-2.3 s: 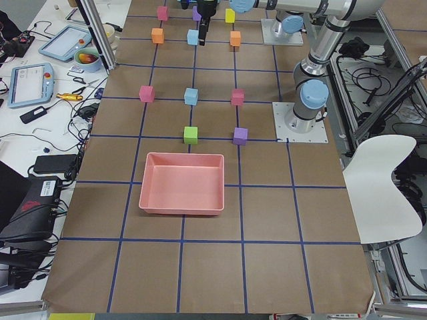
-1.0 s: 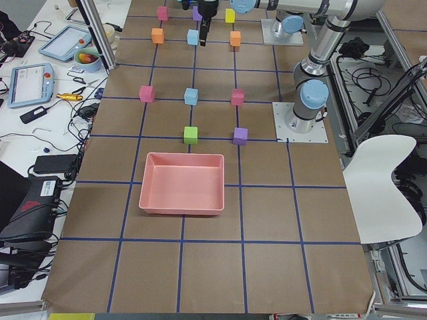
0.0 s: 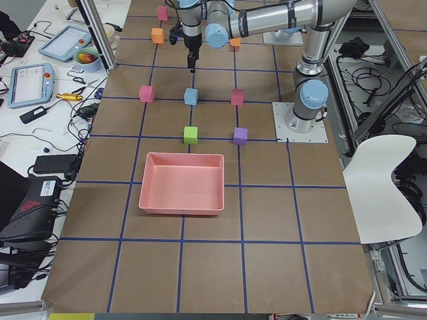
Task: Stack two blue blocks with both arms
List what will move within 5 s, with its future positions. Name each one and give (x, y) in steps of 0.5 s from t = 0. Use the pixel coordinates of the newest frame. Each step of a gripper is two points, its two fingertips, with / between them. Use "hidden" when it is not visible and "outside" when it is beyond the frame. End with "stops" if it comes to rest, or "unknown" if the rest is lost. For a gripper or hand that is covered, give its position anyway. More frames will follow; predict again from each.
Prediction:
light blue block: (191, 97) (191, 97) (191, 97) (191, 97) (191, 97) (191, 97) (190, 97) (190, 97) (189, 93) (188, 90) (188, 86)
light blue block: hidden hidden hidden (193, 37) (193, 37) (201, 40) (209, 43) (218, 46) (220, 54) (222, 63) (223, 65)
left gripper: (192, 73)/(191, 65) (191, 82)/(191, 75) (191, 92)/(191, 84) (190, 100)/(191, 92) (190, 101)/(191, 93) (190, 100)/(191, 93) (190, 99)/(190, 93) (189, 99)/(190, 93) (189, 95)/(189, 89) (188, 91)/(188, 85) (188, 88)/(189, 82)
right gripper: outside outside outside (190, 37)/(190, 31) (192, 39)/(192, 33) (200, 42)/(200, 37) (209, 45)/(209, 40) (217, 48)/(217, 43) (219, 56)/(219, 51) (221, 64)/(221, 59) (222, 67)/(222, 61)

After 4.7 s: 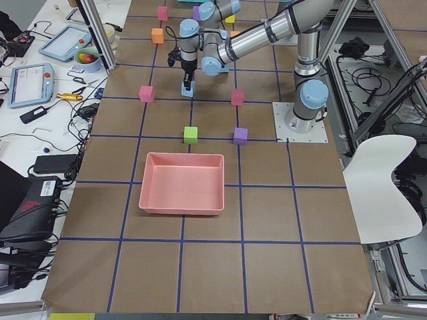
light blue block: (188, 89) (189, 85) (194, 76) (202, 63) (212, 57) (220, 54) (222, 55) (223, 56) stops
left gripper: (187, 90)/(188, 84) (188, 87)/(189, 81) (194, 78)/(194, 72) (203, 65)/(203, 59) (212, 59)/(212, 53) (220, 55)/(220, 50) (222, 56)/(222, 51) (223, 57)/(223, 52) (223, 57)/(223, 52) (222, 56)/(222, 50) (220, 55)/(221, 48)
right gripper: (222, 67)/(222, 61) (223, 67)/(223, 60) (222, 58)/(222, 51) (221, 43)/(221, 37) outside outside outside outside outside outside outside

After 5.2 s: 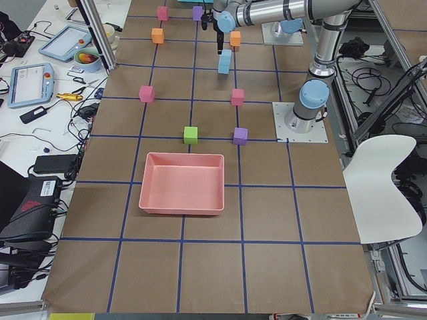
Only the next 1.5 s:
left gripper: (220, 54)/(220, 47) (213, 50)/(213, 44) (206, 47)/(206, 40) (202, 48)/(202, 41)

